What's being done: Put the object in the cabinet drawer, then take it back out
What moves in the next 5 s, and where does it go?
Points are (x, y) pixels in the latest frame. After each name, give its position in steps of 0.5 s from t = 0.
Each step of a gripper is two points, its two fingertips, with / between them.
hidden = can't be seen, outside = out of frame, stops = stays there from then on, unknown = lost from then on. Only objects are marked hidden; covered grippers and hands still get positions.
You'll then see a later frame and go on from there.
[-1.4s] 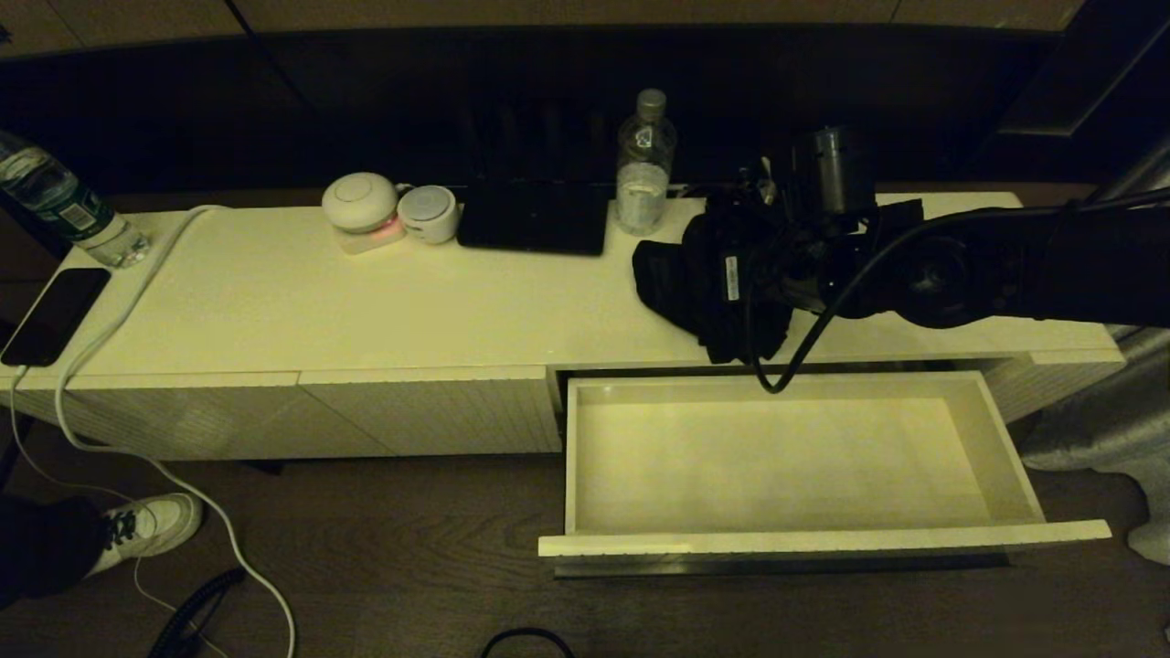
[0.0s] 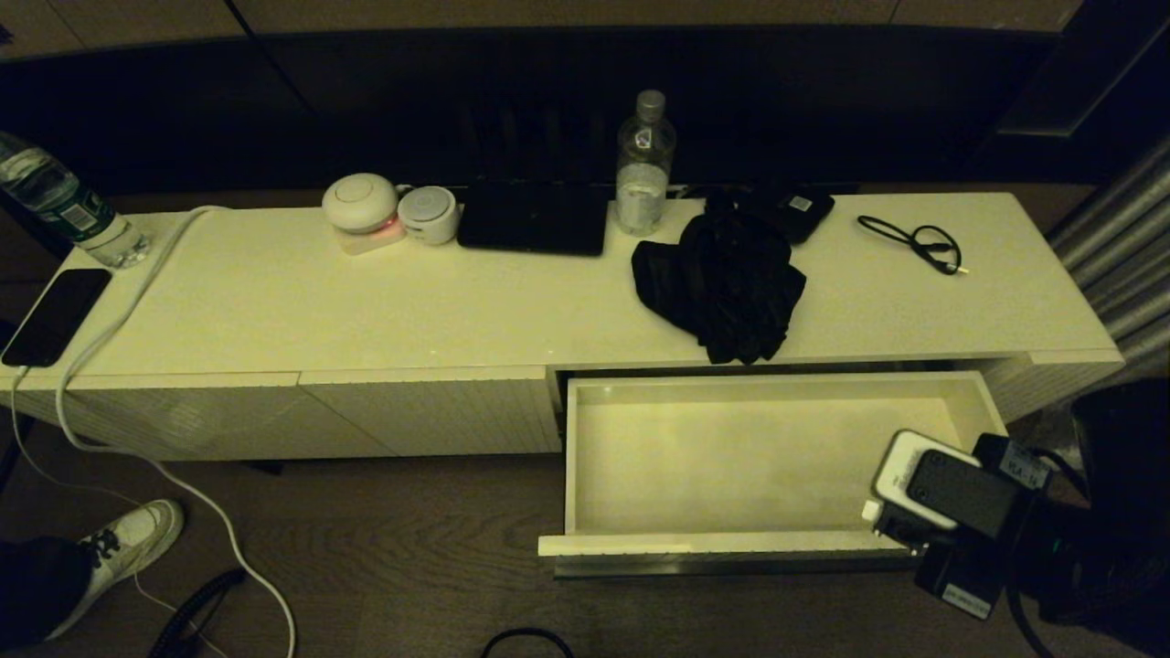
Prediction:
white cabinet drawer: (801, 464) (801, 464) (801, 464) (798, 455) (793, 440) (784, 408) (775, 377) (770, 361) stops
robot's right gripper: (877, 484)/(878, 482) (848, 570)/(849, 568) (794, 566)/(795, 564) (785, 559)/(786, 557) (787, 526)/(788, 524) (782, 473)/(783, 472) (768, 427)/(770, 426) (763, 408)/(764, 407) (759, 394)/(761, 393) (780, 408)/(781, 407) (885, 406)/(887, 404)

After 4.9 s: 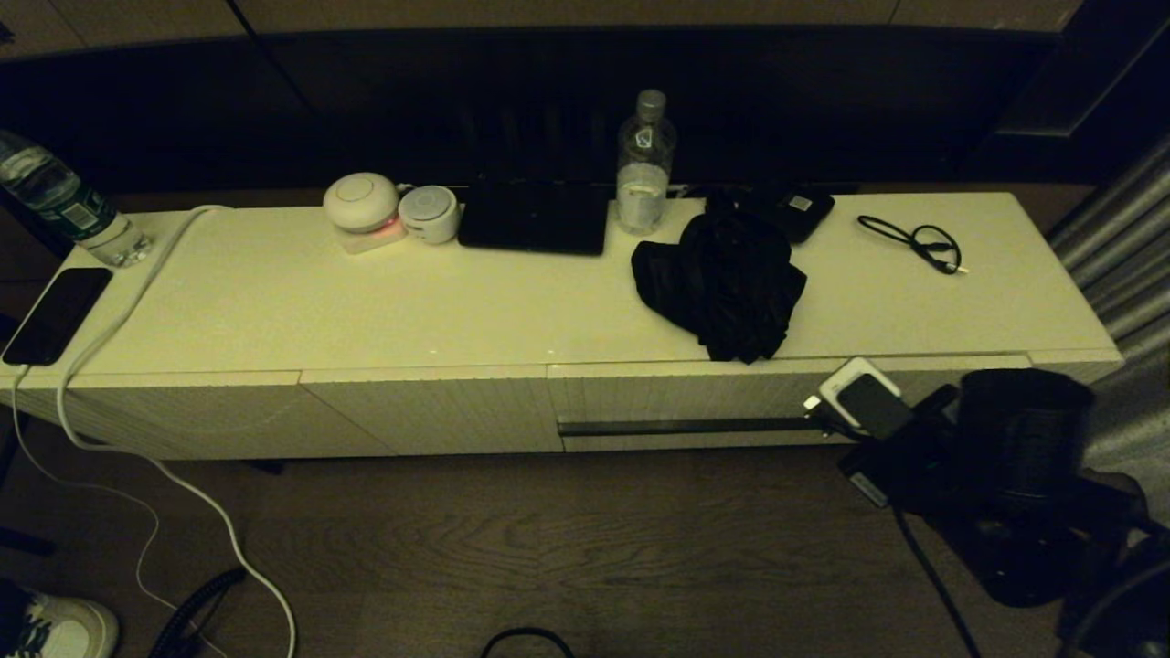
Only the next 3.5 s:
robot's right gripper: (860, 406)/(862, 404) (1166, 486)/(1168, 485) outside outside outside outside stops

